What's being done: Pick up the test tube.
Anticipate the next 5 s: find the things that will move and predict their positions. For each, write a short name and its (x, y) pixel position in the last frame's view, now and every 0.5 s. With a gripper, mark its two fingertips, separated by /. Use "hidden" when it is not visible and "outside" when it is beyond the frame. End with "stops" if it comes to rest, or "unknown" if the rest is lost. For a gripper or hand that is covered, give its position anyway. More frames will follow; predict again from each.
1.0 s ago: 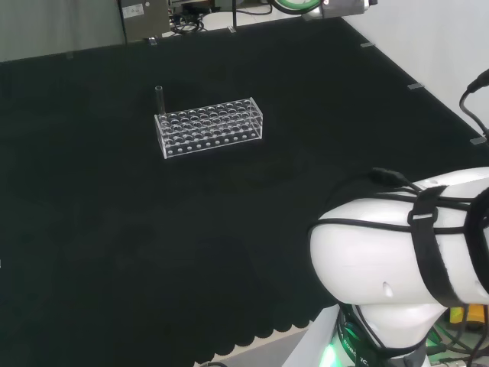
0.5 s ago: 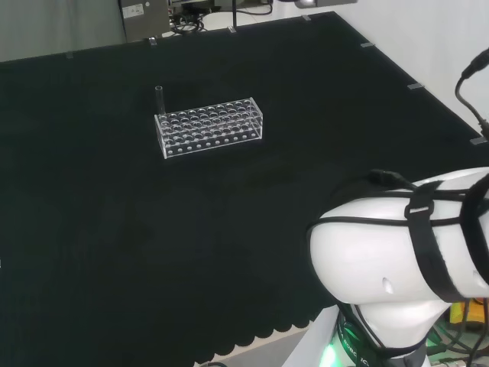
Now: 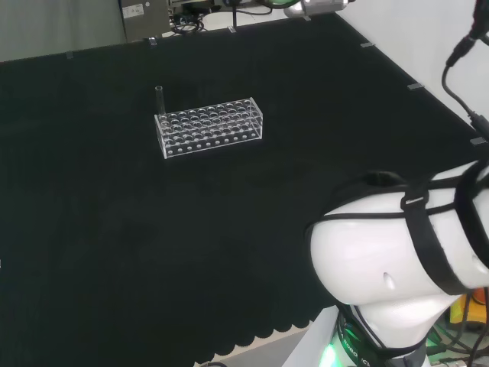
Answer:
robot gripper: outside outside outside (154, 15)/(151, 7) (152, 30)/(148, 22) (155, 48)/(151, 38) (161, 68)/(157, 57) (162, 87)/(158, 75) (160, 98)/(156, 87) (156, 103)/(153, 91) (153, 106)/(151, 94)

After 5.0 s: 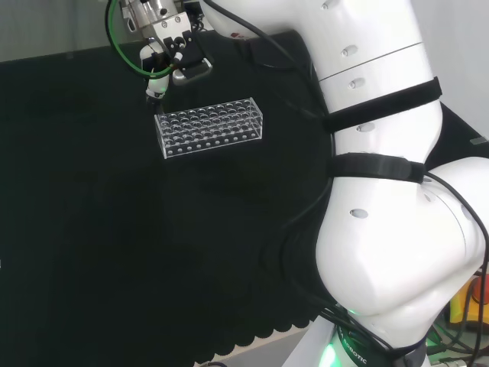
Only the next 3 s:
clear glass test tube: (161, 111) (161, 111) (160, 112) (160, 111) (161, 109) (161, 101) (160, 85)
robot gripper: (153, 106)/(151, 94) (152, 107)/(151, 97) (154, 107)/(152, 101) (157, 107)/(155, 102) (157, 100)/(156, 94) (160, 88)/(159, 82) (160, 70)/(159, 65)

